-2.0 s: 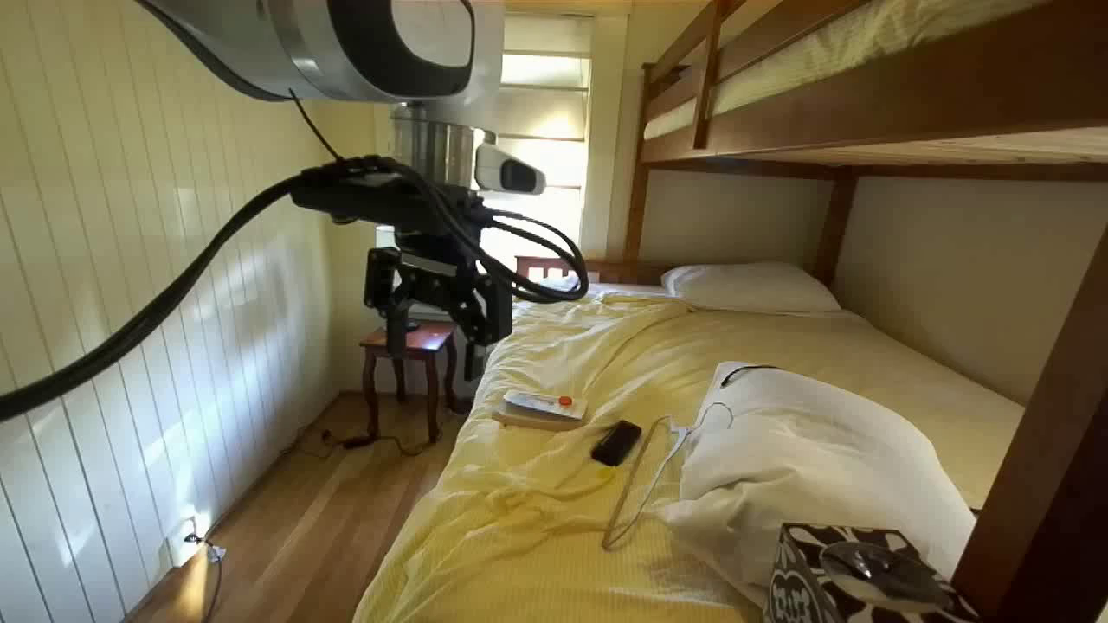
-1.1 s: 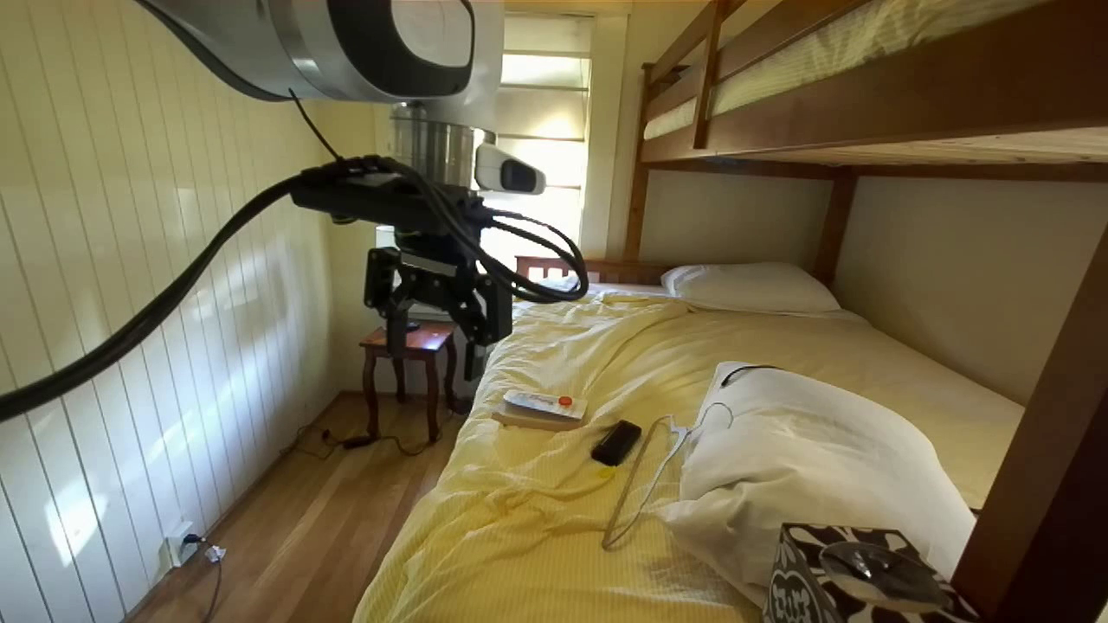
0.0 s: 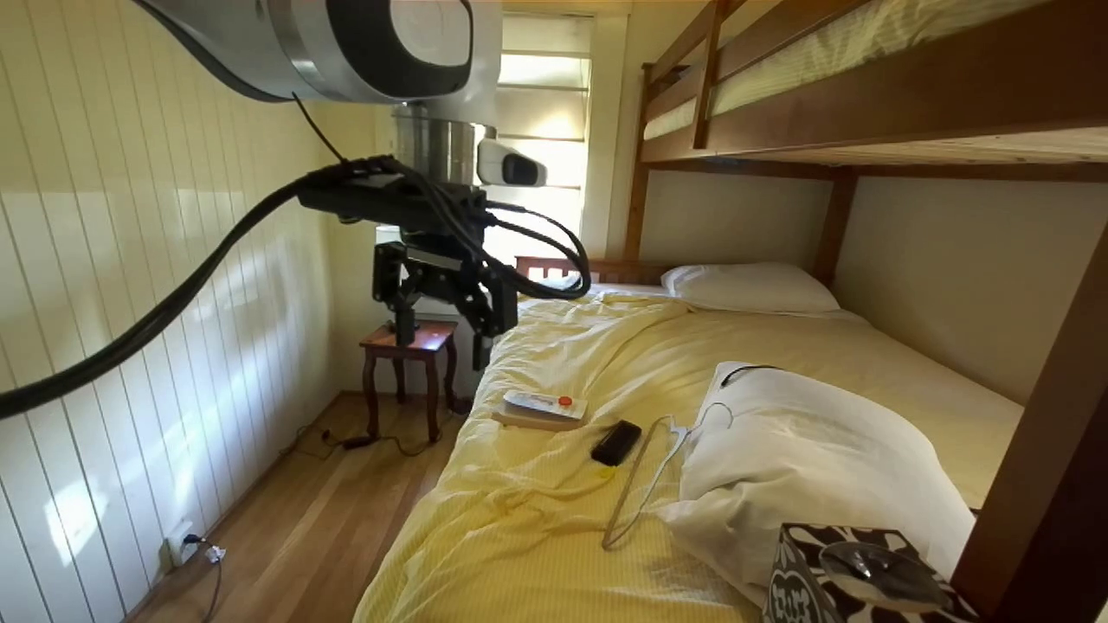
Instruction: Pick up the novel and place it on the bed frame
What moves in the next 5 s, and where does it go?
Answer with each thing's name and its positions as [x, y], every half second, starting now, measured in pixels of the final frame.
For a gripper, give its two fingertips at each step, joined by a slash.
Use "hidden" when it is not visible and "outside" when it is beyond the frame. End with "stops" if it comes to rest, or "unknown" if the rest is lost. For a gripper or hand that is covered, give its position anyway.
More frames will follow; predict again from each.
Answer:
gripper: [482, 369]/[412, 348] [482, 301]/[423, 299] [517, 276]/[469, 296] [528, 277]/[483, 299] [512, 287]/[472, 314] [471, 313]/[441, 344] [493, 339]/[460, 363] [490, 352]/[463, 374] [495, 373]/[473, 394] [490, 380]/[471, 395] [498, 385]/[483, 391]

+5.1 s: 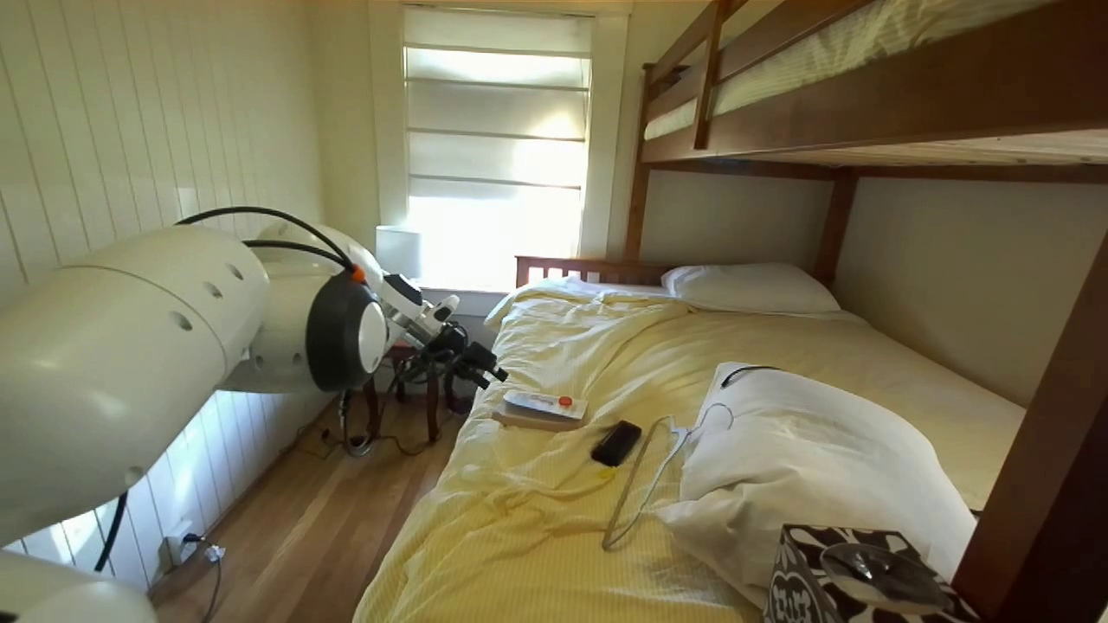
paperback novel with illustrated cover: [542, 408] [542, 408] [542, 408] [542, 408] [543, 409] [544, 410] [547, 410] [549, 408] [549, 399] [549, 390] [557, 356]
gripper: [505, 377]/[488, 384] [509, 365]/[490, 376] [505, 369]/[481, 383] [521, 386]/[496, 406] [513, 395]/[488, 413] [527, 393]/[502, 412] [526, 402]/[502, 421] [542, 391]/[520, 408] [538, 391]/[526, 399] [524, 381]/[517, 384] [538, 339]/[532, 339]

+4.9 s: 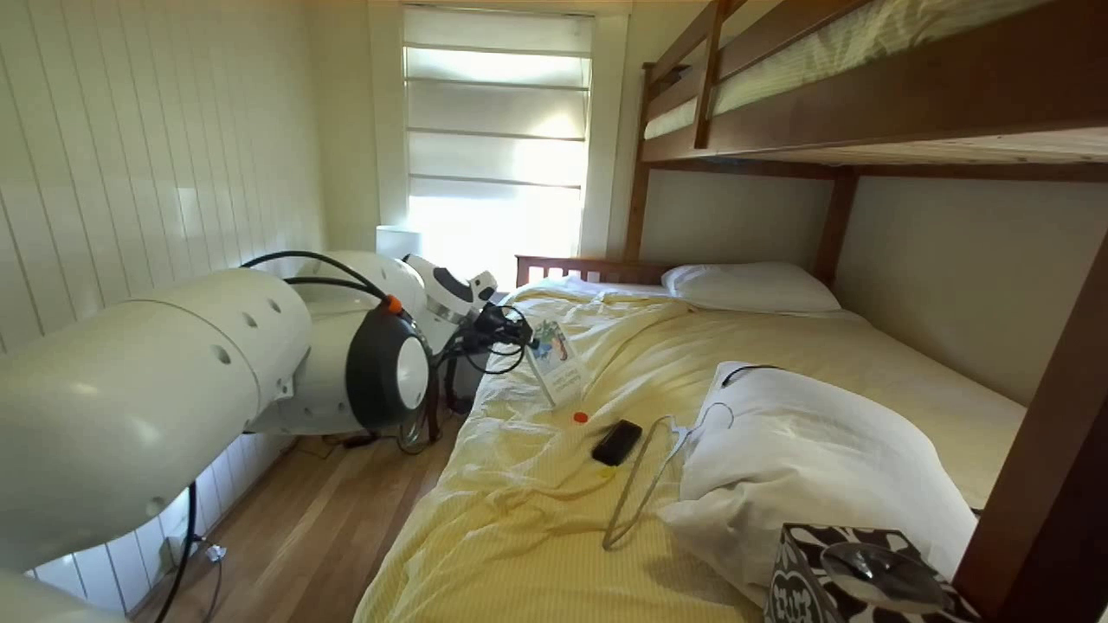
paperback novel with illustrated cover: [556, 363] [568, 313] [594, 311] [596, 323] [601, 329] [614, 331] [604, 331] [571, 329] [563, 325] [547, 310] [516, 284]
gripper: [536, 344]/[530, 345] [548, 298]/[542, 298] [571, 291]/[567, 296] [573, 302]/[568, 308] [575, 304]/[570, 311] [595, 300]/[589, 307] [600, 298]/[590, 304] [559, 294]/[548, 297] [567, 283]/[556, 286] [564, 287]/[553, 290] [526, 247]/[515, 247]

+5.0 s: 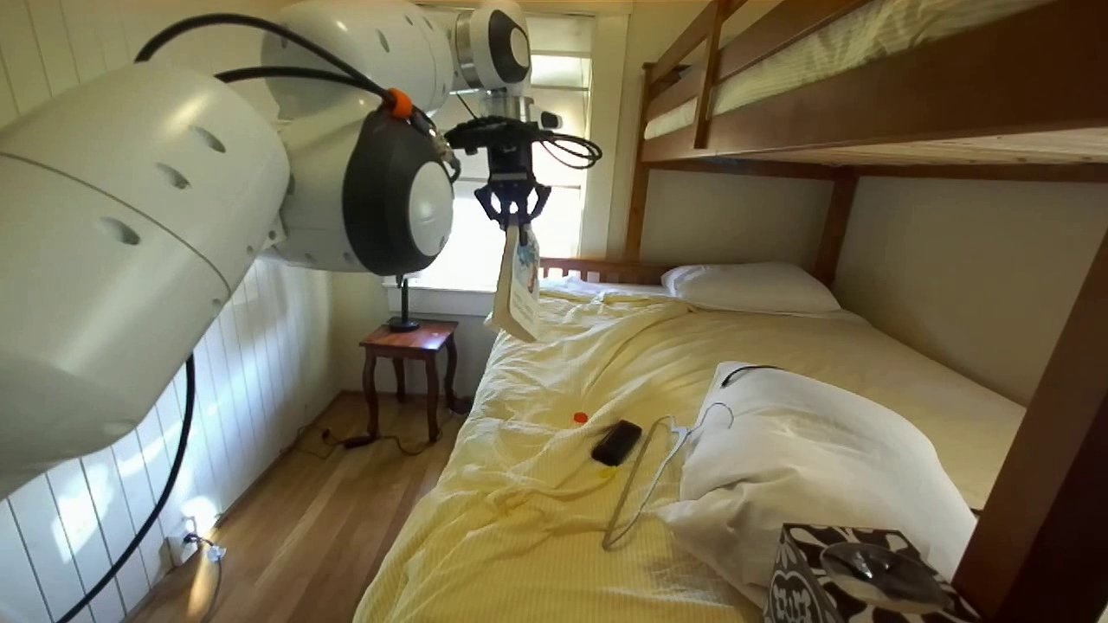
paperback novel with illustrated cover: [516, 284] [469, 277] [497, 280] [497, 286] [504, 270] [507, 262] [505, 278] [502, 293] [500, 307] [513, 315] [590, 344]
gripper: [526, 247]/[515, 247] [484, 242]/[472, 240] [502, 244]/[490, 244] [502, 252]/[490, 252] [509, 232]/[497, 233] [512, 230]/[502, 230] [530, 231]/[522, 231] [528, 250]/[519, 251] [514, 260]/[502, 264] [515, 266]/[504, 270] [602, 297]/[592, 303]

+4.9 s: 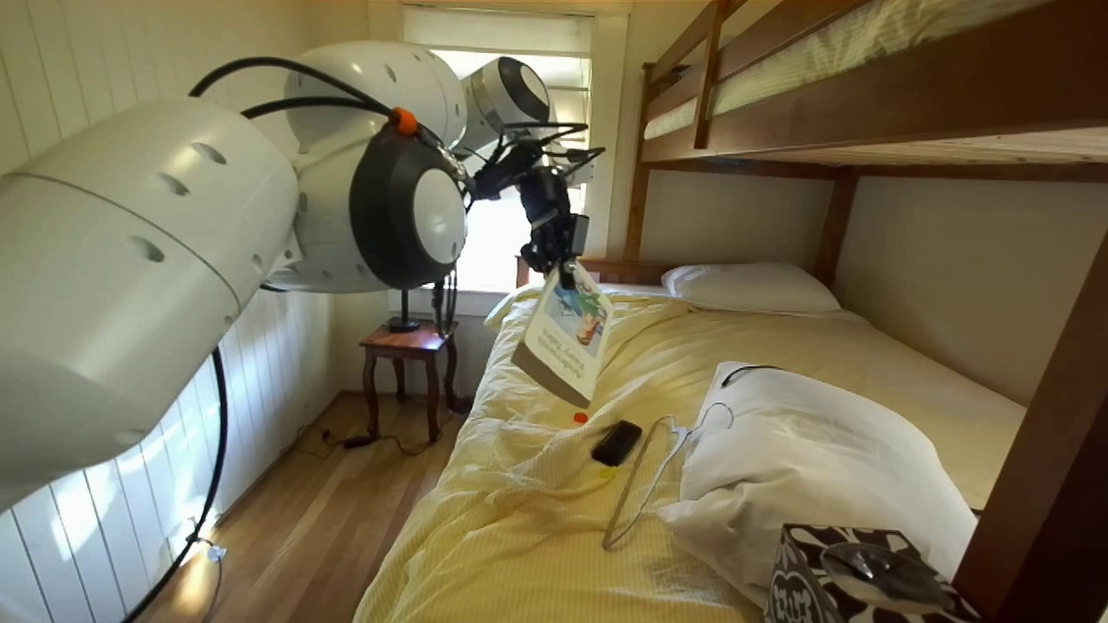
paperback novel with illustrated cover: [564, 336] [658, 368] [658, 403] [642, 440] [677, 455] [674, 476] [661, 495] [654, 531] [635, 583] [635, 587] [646, 597]
gripper: [571, 289]/[562, 294] [659, 314]/[650, 324] [668, 346]/[660, 357] [637, 389]/[626, 398] [675, 397]/[666, 408] [668, 415]/[660, 427] [656, 427]/[649, 440] [650, 454]/[640, 469] [632, 524]/[619, 537] [630, 524]/[617, 535] [629, 536]/[616, 546]

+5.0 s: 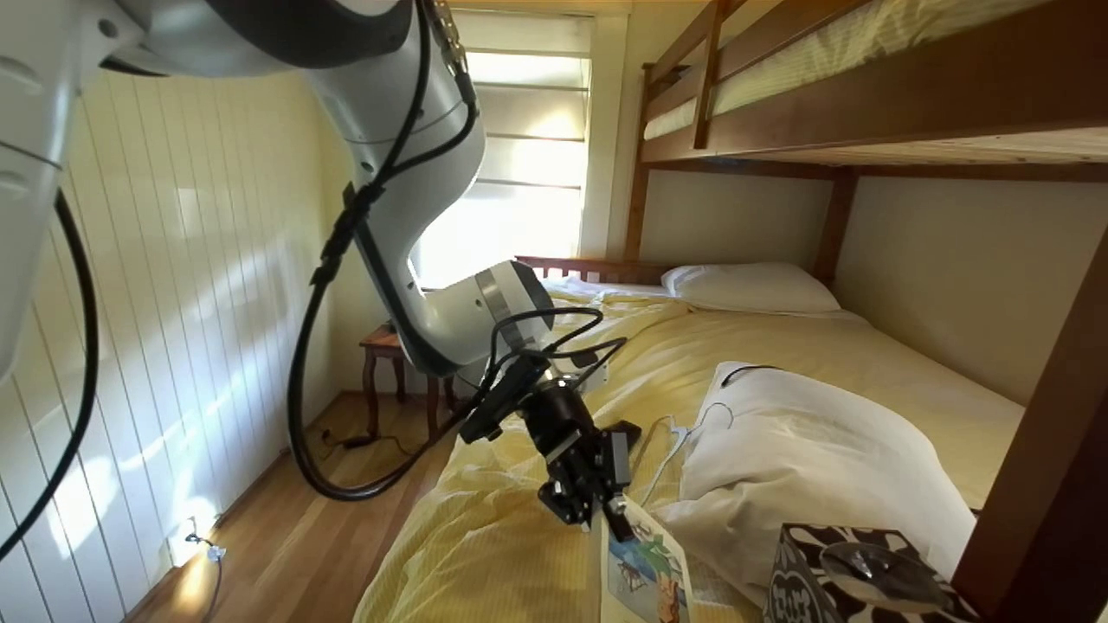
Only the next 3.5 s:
paperback novel with illustrated cover: [646, 597] [644, 613] [667, 620] [663, 618] hidden hidden hidden hidden
gripper: [629, 536]/[616, 546] [633, 574]/[619, 586] [655, 584]/[641, 597] [642, 579]/[624, 597] [644, 564]/[610, 599] [630, 576]/[624, 582] [606, 526]/[605, 526] [599, 485]/[598, 485]

